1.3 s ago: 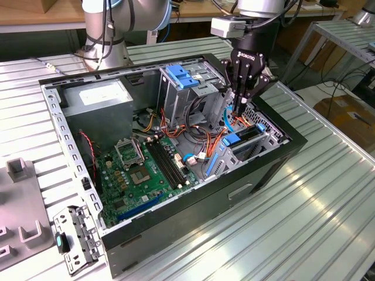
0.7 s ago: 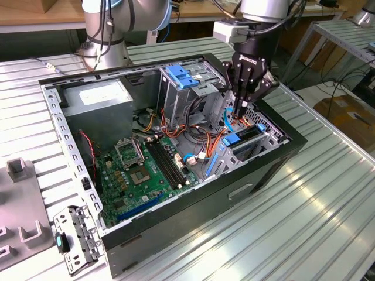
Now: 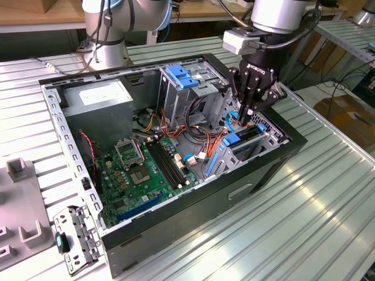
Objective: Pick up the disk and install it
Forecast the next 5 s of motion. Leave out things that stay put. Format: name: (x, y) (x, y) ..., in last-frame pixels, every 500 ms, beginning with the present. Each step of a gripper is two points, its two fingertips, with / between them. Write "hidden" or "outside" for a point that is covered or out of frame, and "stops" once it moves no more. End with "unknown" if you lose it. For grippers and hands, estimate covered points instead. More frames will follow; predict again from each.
gripper: (243, 118)/(245, 119) (245, 121)/(247, 123) (247, 124)/(249, 125) (246, 123)/(248, 125) (245, 122)/(247, 124) (246, 123)/(248, 125) (245, 125)/(247, 127) (245, 124)/(247, 126) (245, 125)/(247, 127) stops

